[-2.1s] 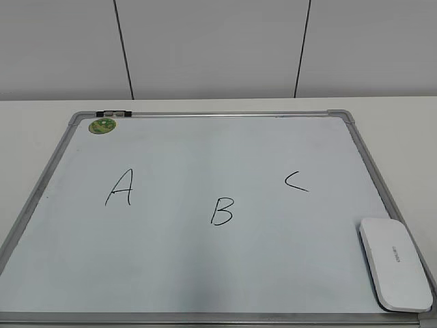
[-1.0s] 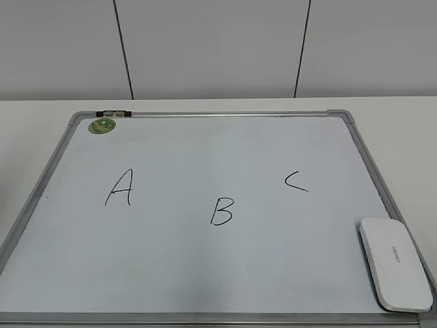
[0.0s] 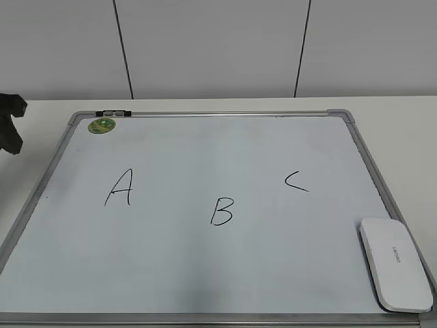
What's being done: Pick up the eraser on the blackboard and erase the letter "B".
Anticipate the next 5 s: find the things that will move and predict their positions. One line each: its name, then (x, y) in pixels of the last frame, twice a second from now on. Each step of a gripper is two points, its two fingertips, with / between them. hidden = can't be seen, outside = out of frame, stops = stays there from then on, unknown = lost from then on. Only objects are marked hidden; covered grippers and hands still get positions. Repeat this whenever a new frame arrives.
left gripper: (16, 154)/(0, 150) (14, 172)/(0, 168) (24, 179)/(8, 176) (34, 185)/(16, 184) (40, 188)/(22, 188) (42, 188)/(26, 188) (42, 189)/(36, 189) stops
right gripper: outside outside outside outside outside outside outside outside (432, 267)/(436, 275) (408, 261)/(436, 270) (379, 251)/(435, 260)

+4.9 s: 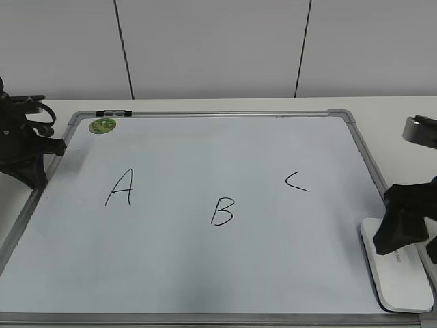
right gripper: (378, 254)/(434, 263) (382, 241)/(436, 250) (378, 238)/(436, 241) (372, 239)/(435, 244) (370, 257)/(433, 261) (365, 256)/(425, 260) (368, 250)/(426, 256) (370, 251)/(426, 257) (369, 255)/(425, 260) (368, 259)/(425, 263) (368, 264)/(425, 266)

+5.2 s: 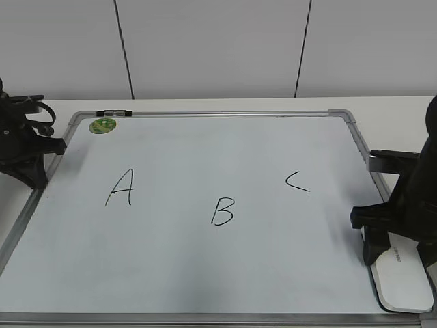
white board eraser: (396, 264) (390, 246) (374, 195) (290, 180) (253, 206) (238, 197) (223, 188) (209, 179) (307, 171) (374, 171) (382, 180)
right gripper: (367, 265)/(425, 267) (362, 248)/(418, 248) (346, 200)/(401, 194) (267, 185)/(312, 172) (230, 215)/(270, 197) (214, 205)/(256, 186) (199, 195)/(242, 175) (183, 185)/(227, 164) (282, 176)/(329, 163) (349, 174)/(398, 169) (358, 181)/(406, 179)

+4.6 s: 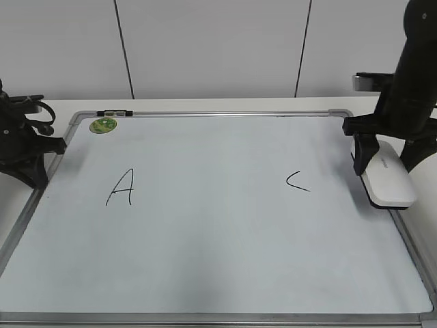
white board eraser: (383, 174) (382, 182) (380, 172) (377, 179) (374, 187) stops
left gripper: (43, 189)/(36, 189) (43, 189)/(36, 189) (43, 189)/(36, 189) (43, 189)/(36, 189) (43, 189)/(36, 189) (47, 189)/(33, 190) (39, 164)/(28, 165) (26, 134)/(21, 134) outside outside outside
right gripper: (358, 175)/(408, 172) (358, 183)/(406, 181) (356, 173)/(404, 172) (354, 180)/(400, 179) (352, 187)/(397, 186) (347, 174)/(392, 176) (356, 150)/(401, 152) (366, 125)/(412, 125) (379, 152)/(427, 153) outside outside

